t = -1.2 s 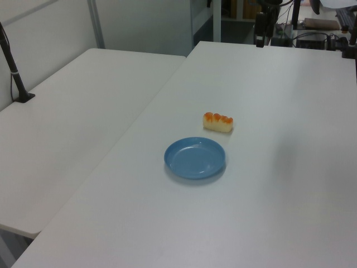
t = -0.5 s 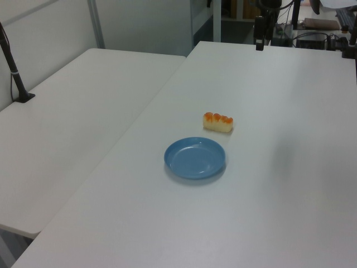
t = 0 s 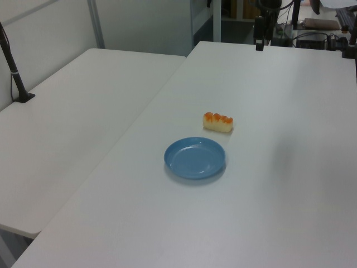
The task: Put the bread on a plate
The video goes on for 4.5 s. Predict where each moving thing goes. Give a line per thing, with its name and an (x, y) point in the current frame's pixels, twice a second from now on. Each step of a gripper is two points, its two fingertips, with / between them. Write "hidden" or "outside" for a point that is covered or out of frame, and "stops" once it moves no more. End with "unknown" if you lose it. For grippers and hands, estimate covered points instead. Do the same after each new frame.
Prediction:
bread with orange top: (218, 122) (218, 122) (218, 122) (218, 122) (218, 122) (217, 121) (211, 119) (201, 129) (196, 150) (194, 152)
gripper: (268, 40)/(260, 50) (264, 45)/(255, 55) (240, 74)/(231, 86) (225, 104)/(217, 117) (220, 111)/(212, 124) (219, 117)/(214, 126) (212, 111)/(207, 118) (202, 124)/(197, 132) (198, 143)/(189, 154) (200, 123)/(187, 138)

